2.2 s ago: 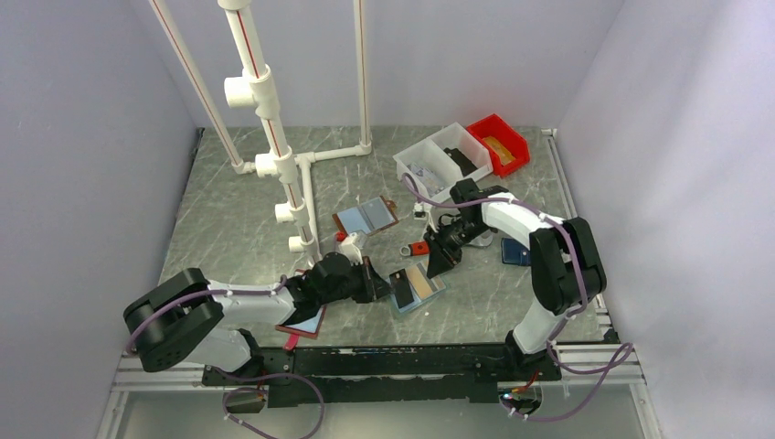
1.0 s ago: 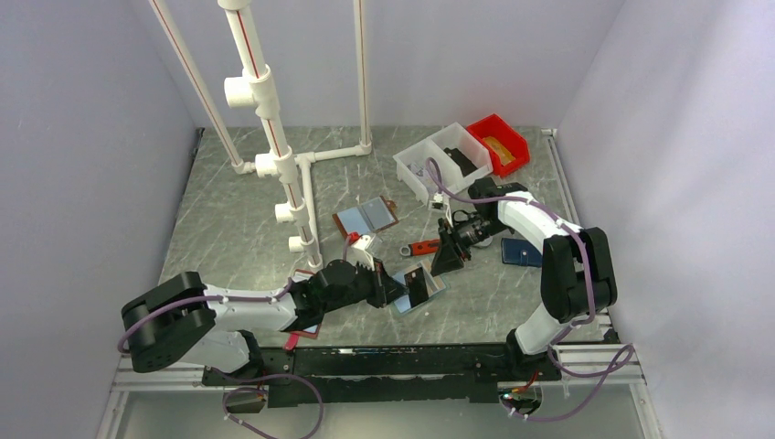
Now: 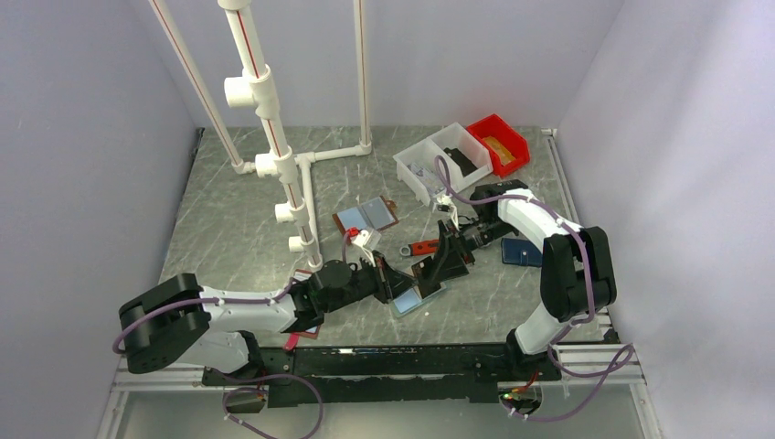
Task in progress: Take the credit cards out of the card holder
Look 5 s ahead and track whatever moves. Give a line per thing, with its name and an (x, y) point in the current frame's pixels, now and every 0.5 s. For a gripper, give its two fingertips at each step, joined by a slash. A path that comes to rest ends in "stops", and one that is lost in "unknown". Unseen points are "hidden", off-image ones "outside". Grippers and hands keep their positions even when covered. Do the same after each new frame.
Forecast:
black credit card: (427, 276) (429, 275) (429, 274) (432, 270) (449, 245) (467, 211) (485, 169) (482, 145) (472, 145) (463, 152) (457, 153)
robot's left gripper: (417, 280)/(417, 280) (420, 279)/(420, 279) (420, 278)/(420, 278) (410, 275)/(421, 280) (381, 275)/(404, 281) (366, 283)/(389, 287) (363, 286)/(387, 292) (363, 280)/(388, 289) stops
robot's right gripper: (433, 281)/(430, 272) (433, 280)/(430, 275) (432, 279)/(431, 276) (433, 276)/(432, 275) (453, 248)/(453, 248) (468, 212)/(468, 212) (486, 170)/(486, 170) (482, 143)/(482, 143) (469, 156)/(469, 156) (466, 157)/(466, 157) (456, 159)/(457, 159)

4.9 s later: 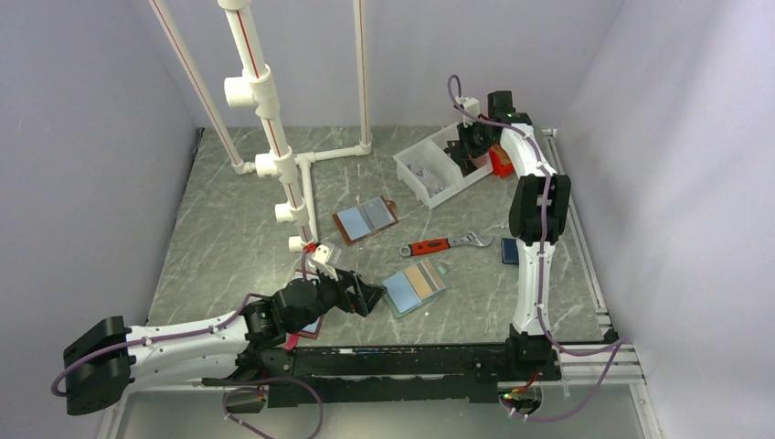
robot's left gripper: (361, 276)/(385, 287) (361, 276)/(385, 288) (369, 283)/(394, 290) (376, 290)/(401, 290) (376, 297)/(404, 291) (381, 297)/(411, 291) (383, 296)/(412, 289) (384, 294)/(413, 285) (390, 292)/(414, 285) (395, 291)/(419, 284) (398, 288)/(422, 282)
robot's right gripper: (458, 158)/(458, 158) (461, 159)/(466, 156) (465, 154)/(471, 151) (462, 198)/(467, 193) (452, 231)/(455, 225) (446, 250)/(447, 247) (432, 263)/(432, 262) (433, 270)/(433, 270) stops

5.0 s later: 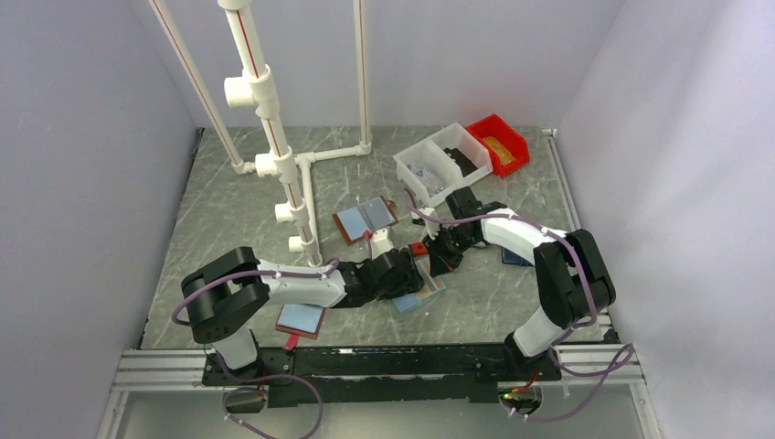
gold credit card: (419, 284) (415, 286) (414, 286) (411, 286) (409, 287) stops
robot's left gripper: (398, 288)/(423, 282) (405, 287)/(429, 280) (405, 287)/(429, 281) (409, 287)/(425, 283) (409, 288)/(423, 284) (405, 291)/(419, 287) (400, 295)/(413, 290) (394, 300)/(405, 295) (391, 300)/(397, 297) stops

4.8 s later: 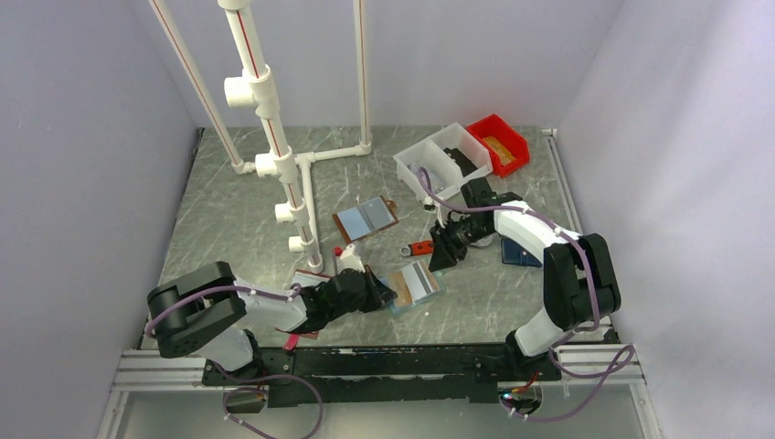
gold credit card: (401, 289) (407, 284) (411, 281) (415, 279) (418, 276) stops
robot's left gripper: (396, 293)/(396, 293) (403, 288)/(403, 288) (409, 284)/(409, 284) (413, 284)/(413, 284) (415, 282)/(415, 282) (412, 281)/(412, 281) (411, 280)/(411, 280) (410, 281)/(410, 281) (407, 280)/(407, 280) (400, 280)/(400, 280) (390, 283)/(390, 283)

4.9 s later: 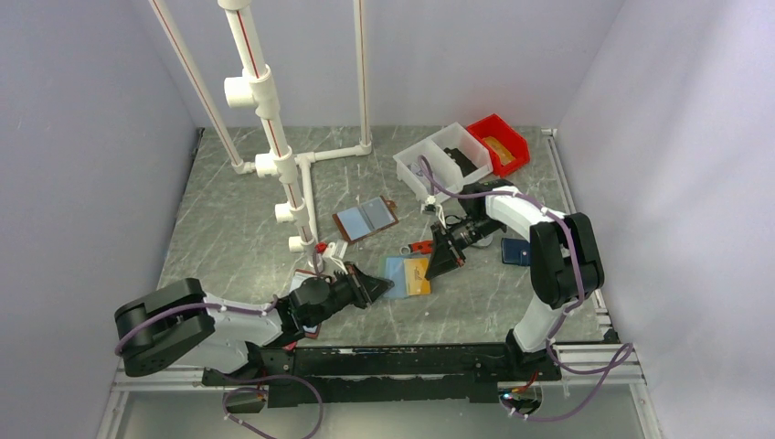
light blue-green card holder: (406, 276) (383, 299) stops
gold credit card: (418, 276) (432, 258) (458, 206) (483, 167) (498, 147) (503, 136) (503, 132) (503, 135) (501, 143) (499, 150) (499, 150)
robot's left gripper: (393, 282)/(393, 282) (373, 299)/(373, 299) (364, 301)/(364, 301) (358, 303)/(362, 302) (347, 303)/(360, 302) (338, 302)/(357, 301) (334, 302)/(356, 300) (333, 304)/(356, 302) (334, 304)/(358, 302) (339, 306)/(362, 304) (349, 310)/(371, 306)
robot's right gripper: (426, 277)/(426, 277) (439, 262)/(439, 262) (466, 207)/(467, 207) (489, 171)/(489, 171) (504, 150)/(504, 150) (504, 139)/(504, 139) (501, 138)/(501, 138) (506, 142)/(506, 142) (500, 147)/(501, 148) (505, 148)/(512, 150) (497, 159)/(503, 158)

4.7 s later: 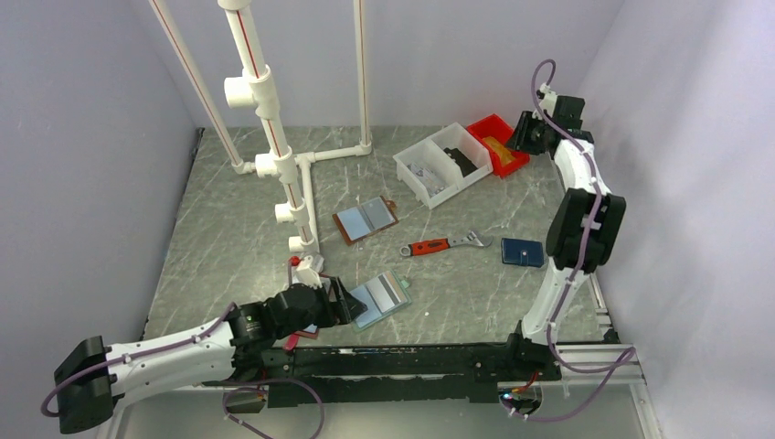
robot's left gripper: (343, 309)/(365, 306) (356, 311)/(377, 306) (370, 309)/(388, 303) (372, 303)/(387, 298) (370, 302)/(383, 296) (369, 301)/(381, 296) (371, 300)/(379, 296) (372, 301)/(379, 296) (376, 297)/(376, 297) (368, 302)/(368, 302) (362, 305)/(362, 305)
robot's right gripper: (506, 145)/(513, 146) (482, 188)/(487, 185) (433, 259)/(435, 254) (413, 274)/(413, 272) (398, 283)/(398, 282) (394, 291)/(394, 290) (392, 290)/(392, 289) (391, 290)/(391, 290) (393, 292)/(393, 291) stops

